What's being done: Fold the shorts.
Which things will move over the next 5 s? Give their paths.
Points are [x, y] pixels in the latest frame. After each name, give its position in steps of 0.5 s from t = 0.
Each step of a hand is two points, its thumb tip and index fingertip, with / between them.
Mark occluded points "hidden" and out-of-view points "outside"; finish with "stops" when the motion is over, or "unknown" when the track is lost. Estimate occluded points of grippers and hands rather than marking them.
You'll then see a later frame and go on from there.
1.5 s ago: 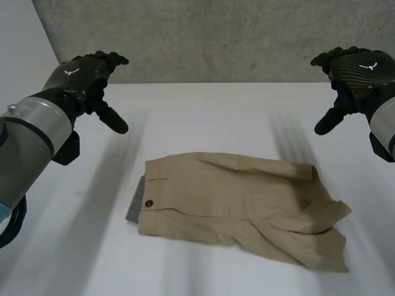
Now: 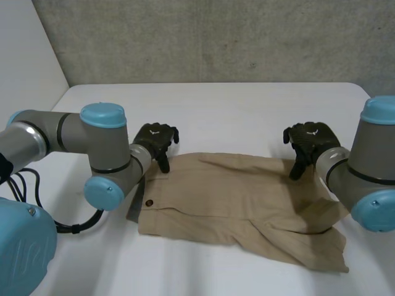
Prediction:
khaki shorts: [239, 206] [210, 185] [180, 164] [177, 156] [210, 166] [237, 174] [235, 172] [233, 170] [233, 168] [233, 165] [226, 145]
left robot hand: [166, 171]/[177, 141] [143, 139]/[149, 113] [121, 107]/[120, 86] [124, 102]/[126, 74] [166, 135]/[180, 88] [197, 169]/[220, 108] [182, 205]/[200, 152] [168, 241]/[181, 197] [173, 229]/[182, 199] [171, 212]/[177, 195] [147, 160]/[151, 144]
right robot hand: [294, 178]/[286, 141] [297, 175]/[289, 137] [299, 171]/[291, 132] [307, 167]/[298, 125] [323, 160]/[309, 114] [334, 159]/[317, 113] [329, 182]/[314, 150] [325, 205]/[310, 186] [323, 200]/[312, 184] [324, 206]/[311, 185] [332, 183]/[320, 154]

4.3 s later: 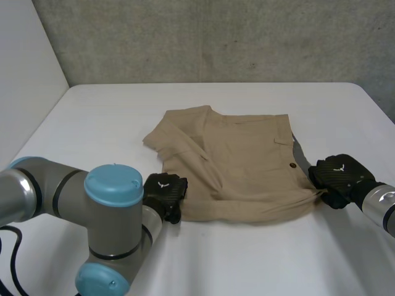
khaki shorts: [233, 166] [231, 163] [217, 117] [210, 118] [211, 164] [210, 169] [208, 174] [209, 188] [210, 197] stops
left robot hand: [175, 221]/[182, 203] [164, 200]/[169, 183] [123, 101]/[123, 85] [110, 69]/[108, 55] [126, 130]/[130, 116] [126, 179]/[134, 160] [126, 228]/[139, 204] [136, 205]/[156, 164] [160, 174]/[187, 128] [186, 164]/[210, 135] [179, 164]/[194, 150]
right robot hand: [323, 199]/[314, 184] [325, 218]/[308, 186] [342, 131]/[338, 105] [334, 100]/[334, 81] [306, 144]/[298, 127] [303, 175]/[292, 156] [301, 207]/[286, 185] [310, 221]/[293, 199] [317, 226]/[298, 204] stops

